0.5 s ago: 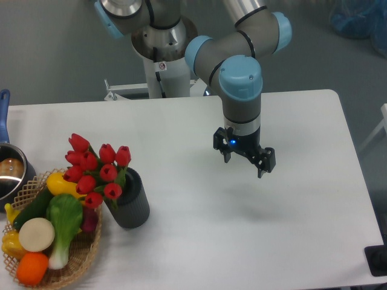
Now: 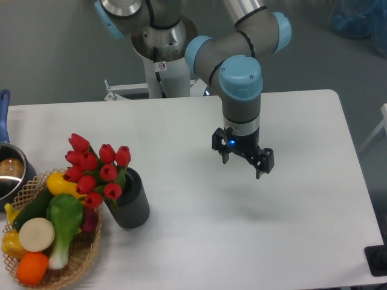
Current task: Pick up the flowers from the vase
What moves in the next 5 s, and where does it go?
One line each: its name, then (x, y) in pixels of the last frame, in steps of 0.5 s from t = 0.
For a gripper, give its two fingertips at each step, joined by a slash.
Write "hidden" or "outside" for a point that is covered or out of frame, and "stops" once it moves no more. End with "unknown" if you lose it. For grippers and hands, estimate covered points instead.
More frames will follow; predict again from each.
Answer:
red tulip bouquet: (102, 175) (102, 175) (102, 175) (102, 175) (102, 175) (102, 175) (102, 175) (98, 174) (94, 172) (96, 168) (98, 165)
gripper: (258, 175)/(228, 161) (250, 178)/(220, 164) (230, 173)/(200, 157) (213, 171)/(182, 154) (184, 171)/(154, 150) (153, 184)/(128, 159) (130, 186)/(107, 158) (124, 189)/(102, 160) (107, 177)/(107, 176) (111, 171)/(111, 171) (111, 171)/(111, 171)

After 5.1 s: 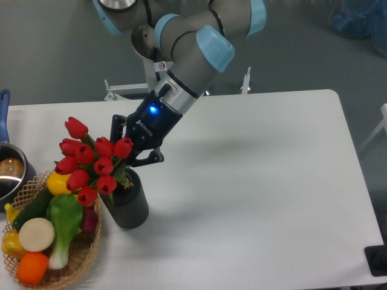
red tulip bouquet: (98, 164) (98, 161) (99, 158) (105, 151) (115, 146) (151, 138) (192, 143) (222, 161) (235, 169) (248, 176) (259, 182)
gripper: (112, 171)/(112, 171) (107, 167)/(107, 167) (108, 165)/(108, 165) (113, 159)/(113, 159) (119, 153)/(119, 153) (167, 148)/(167, 148) (209, 151)/(209, 151) (242, 164)/(242, 164) (250, 166)/(250, 166) (253, 159)/(253, 159) (271, 172)/(271, 172)

